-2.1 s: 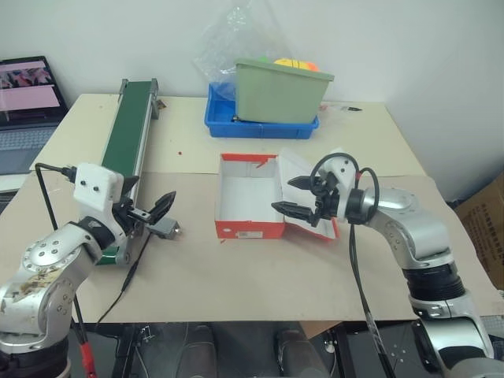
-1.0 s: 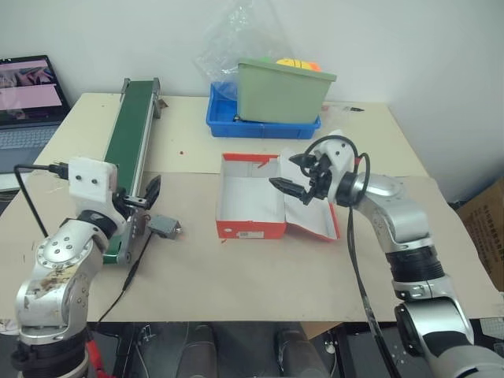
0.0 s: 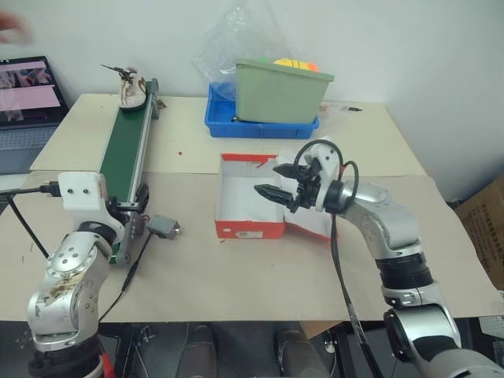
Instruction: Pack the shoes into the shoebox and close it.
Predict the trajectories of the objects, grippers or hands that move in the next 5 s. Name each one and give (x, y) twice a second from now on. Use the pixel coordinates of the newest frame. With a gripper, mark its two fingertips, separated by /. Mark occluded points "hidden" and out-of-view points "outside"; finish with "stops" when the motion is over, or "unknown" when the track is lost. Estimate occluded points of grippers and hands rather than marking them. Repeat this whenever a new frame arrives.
white and brown shoe: (133, 91) (129, 107) (122, 128) (113, 154) (104, 184) (124, 165) (161, 150) (207, 151) (252, 152) (251, 154) (263, 132)
left gripper: (97, 183)/(145, 183) (52, 196)/(99, 194) (50, 198)/(98, 198) (68, 183)/(112, 182) (83, 193)/(113, 195) (107, 175)/(119, 179) (142, 161)/(154, 166) (186, 164)/(199, 168) (231, 166)/(243, 171) (232, 166)/(247, 172) (207, 154)/(232, 150)
right gripper: (254, 187)/(272, 169) (239, 193)/(255, 171) (229, 197)/(243, 170) (232, 200)/(247, 173) (246, 191)/(263, 166) (247, 187)/(265, 163) (248, 183)/(264, 162) (248, 176)/(262, 162) (249, 169)/(259, 161) (254, 165)/(260, 163) (268, 141)/(273, 139)

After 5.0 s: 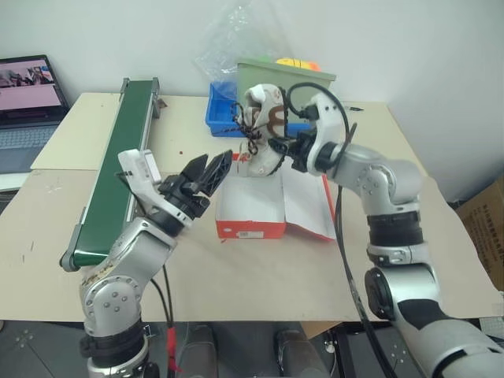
white and brown shoe: (263, 132) (262, 162) (269, 191) (274, 195) (272, 200) stops
white and brown shoe: hidden hidden hidden hidden hidden hidden hidden (131, 72) (131, 85) (125, 105) (121, 126)
red shoebox with hinged lid: (272, 196) (275, 196) (281, 195) (286, 195) (280, 202) stops
left gripper: (207, 154)/(232, 150) (208, 160)/(233, 156) (208, 165)/(234, 161) (200, 165)/(226, 161) (167, 161)/(197, 158) (92, 175)/(135, 172) (57, 185)/(105, 182) (59, 187)/(107, 185) (56, 189)/(103, 188) (50, 190)/(96, 188) (51, 196)/(90, 195)
right gripper: (268, 141)/(273, 139) (265, 168)/(271, 163) (272, 193)/(276, 184) (266, 188)/(276, 175) (248, 131)/(276, 118) (263, 152)/(284, 133) (261, 168)/(278, 146) (259, 174)/(275, 151) (253, 175)/(270, 152) (244, 177)/(261, 154) (234, 182)/(252, 159)

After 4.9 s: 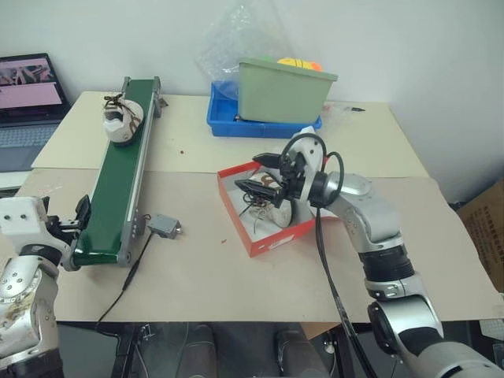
white and brown shoe: (123, 120) (116, 146) (106, 176) (114, 181) (196, 116) (243, 128) (249, 133) (259, 135) (266, 141) (257, 180) (259, 209)
left gripper: (46, 197)/(87, 195) (67, 195)/(101, 195) (81, 188)/(114, 191) (88, 191)/(111, 187) (166, 132)/(189, 128) (212, 142)/(233, 141) (217, 146)/(239, 145) (222, 141)/(248, 142) (216, 132)/(251, 139) (161, 132)/(197, 137) (146, 132)/(182, 135)
right gripper: (235, 182)/(252, 158) (233, 184)/(251, 161) (234, 185)/(254, 161) (237, 185)/(256, 161) (257, 139)/(265, 135) (266, 128)/(272, 132) (265, 120)/(272, 130) (266, 119)/(273, 131) (271, 127)/(276, 135) (257, 166)/(262, 168) (257, 198)/(262, 196)

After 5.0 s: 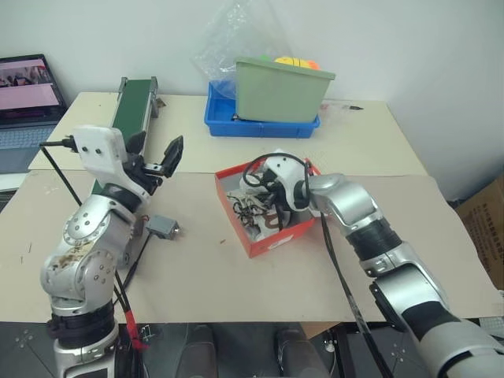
red shoebox with hinged lid: (278, 202) (278, 202) (278, 202) (278, 202) (278, 202) (280, 201) (287, 182) (277, 185) (261, 200) (256, 204) (256, 204)
left gripper: (146, 132)/(182, 135) (141, 132)/(178, 137) (175, 160)/(206, 174) (212, 180)/(233, 206) (219, 192)/(233, 220) (213, 188)/(230, 217) (201, 190)/(219, 219) (196, 190)/(214, 218) (189, 188)/(209, 215) (187, 186)/(209, 212) (188, 182)/(212, 207)
right gripper: (257, 198)/(262, 196) (238, 196)/(254, 180) (273, 146)/(295, 127) (329, 202)/(346, 185) (336, 246)/(340, 245) (321, 224)/(324, 223) (329, 199)/(332, 196) (310, 191)/(313, 188) (270, 197)/(273, 194) (256, 200)/(259, 198) (246, 195)/(249, 192)

